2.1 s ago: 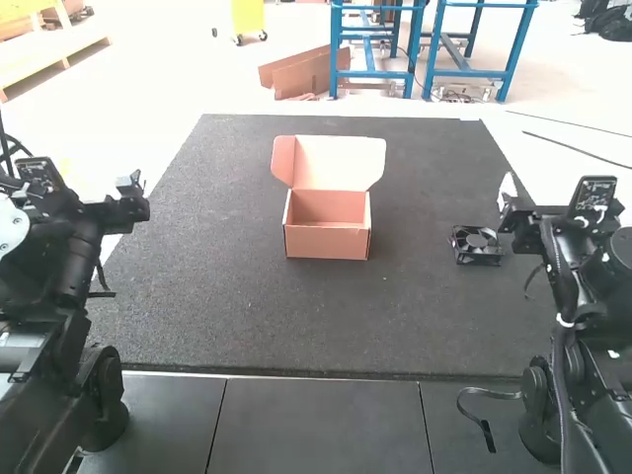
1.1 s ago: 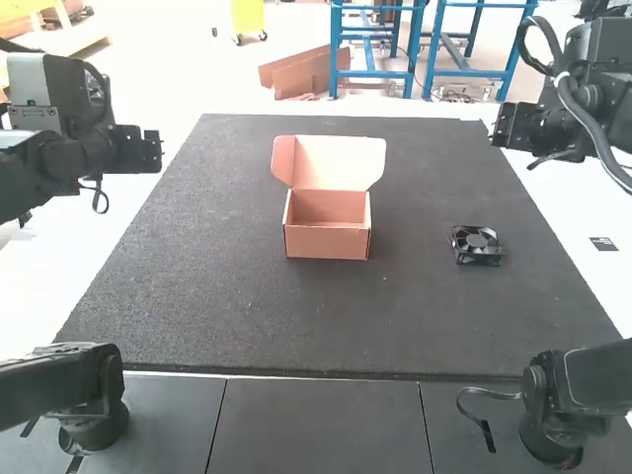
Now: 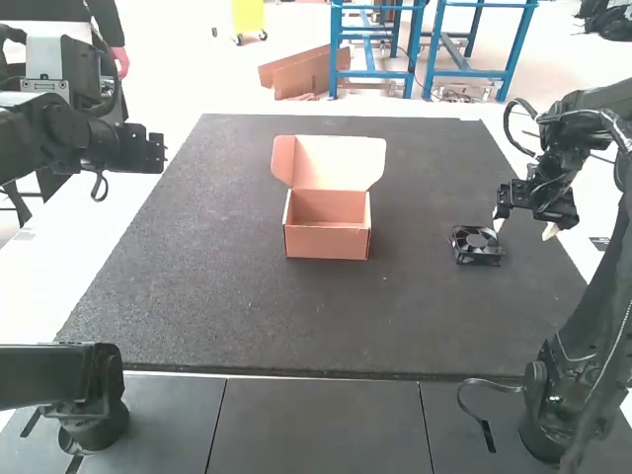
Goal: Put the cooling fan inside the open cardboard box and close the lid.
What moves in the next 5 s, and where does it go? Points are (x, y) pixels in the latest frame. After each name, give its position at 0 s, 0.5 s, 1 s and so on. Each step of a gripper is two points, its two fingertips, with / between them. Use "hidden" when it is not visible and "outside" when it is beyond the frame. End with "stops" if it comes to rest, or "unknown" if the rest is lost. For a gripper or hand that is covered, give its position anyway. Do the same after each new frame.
black cooling fan: (477, 245) (477, 245) (478, 245) (483, 247) (488, 249) (496, 227) (493, 193) (462, 169) (401, 173) (341, 177) (323, 186)
robot's left gripper: (106, 151)/(164, 149) (104, 143)/(162, 141) (103, 138)/(161, 136) (103, 138)/(161, 136) (100, 132)/(159, 130) (101, 133)/(159, 131) (106, 145)/(163, 143) (108, 152)/(164, 150) (108, 160)/(165, 158) stops
robot's right gripper: (499, 227)/(542, 233) (498, 230)/(539, 235) (499, 234)/(540, 238) (497, 243)/(538, 247) (509, 248)/(522, 249) (512, 236)/(512, 236) (533, 186)/(533, 186) (471, 161)/(471, 161) (387, 169)/(387, 169) (358, 181)/(358, 181) (343, 186)/(343, 186)

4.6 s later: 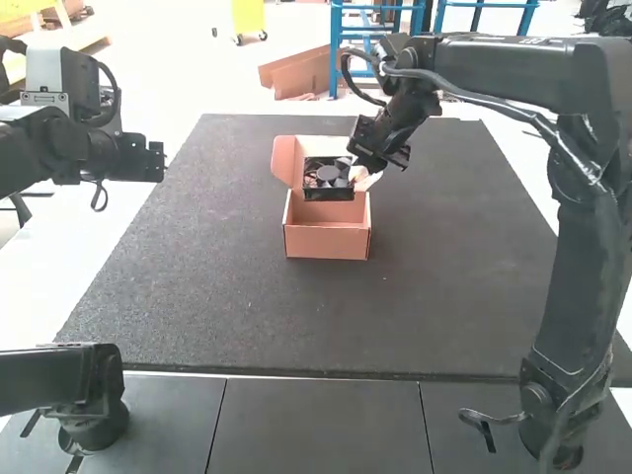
black cooling fan: (329, 178) (322, 188) (325, 207) (331, 220) (334, 224) (337, 228) stops
robot's left gripper: (106, 159)/(163, 157) (106, 159)/(163, 157) (102, 156)/(160, 154) (102, 155)/(160, 153) (125, 148)/(180, 147) (168, 139)/(217, 141) (189, 132)/(234, 133) (211, 134)/(252, 136) (233, 138)/(273, 141) (243, 138)/(283, 140) (248, 136)/(289, 139)
robot's right gripper: (353, 177)/(353, 177) (342, 188)/(342, 188) (345, 199)/(345, 199) (331, 181)/(354, 188) (337, 119)/(378, 131) (393, 120)/(435, 123) (395, 126)/(435, 128) (384, 134)/(421, 137) (383, 134)/(419, 140) (377, 133)/(407, 140) (375, 140)/(400, 147)

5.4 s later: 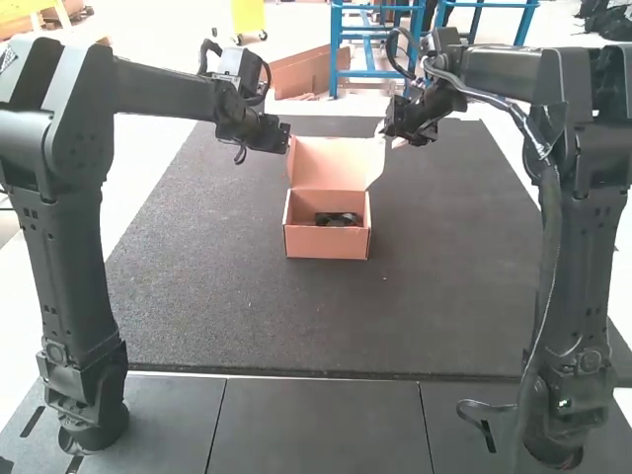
cardboard box with hinged lid: (331, 197) (332, 197) (331, 196) (330, 196) (328, 196) (326, 203) (326, 207) (326, 210) (326, 212) (326, 213) (326, 219)
robot's left gripper: (248, 136)/(289, 139) (248, 136)/(289, 138) (249, 135)/(289, 137) (247, 138)/(287, 140) (250, 147)/(290, 150) (255, 156)/(296, 161) (234, 176)/(276, 187) (225, 122)/(270, 132) (267, 102)/(312, 115) (274, 133)/(315, 147) (276, 155)/(316, 171)
robot's right gripper: (377, 138)/(392, 142) (379, 138)/(382, 139) (379, 142)/(379, 142) (369, 157)/(369, 157) (361, 164)/(361, 164) (365, 188)/(365, 189) (365, 211)/(365, 211) (346, 193)/(382, 200) (395, 141)/(436, 143) (429, 142)/(473, 143) (436, 142)/(480, 144)

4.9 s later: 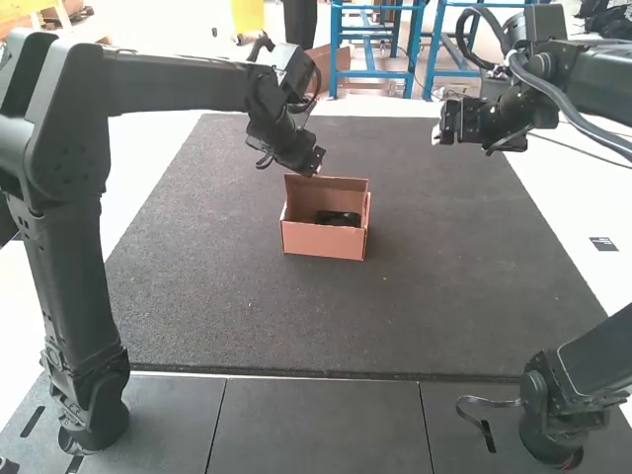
robot's left gripper: (276, 150)/(317, 166) (275, 180)/(315, 197) (273, 197)/(312, 214) (279, 72)/(328, 82) (248, 77)/(298, 81) (174, 84)/(231, 84) (148, 146)/(203, 148) (165, 188)/(217, 194) (132, 211)/(186, 209) (134, 218)/(187, 217) (133, 215)/(187, 215)
robot's right gripper: (436, 141)/(481, 142) (433, 153)/(477, 156) (432, 156)/(476, 160) (432, 157)/(476, 160) (435, 123)/(481, 119) (471, 129)/(527, 120) (499, 154)/(562, 148) (483, 192)/(542, 186) (473, 219)/(527, 215) (478, 228)/(531, 229) (482, 228)/(535, 229)

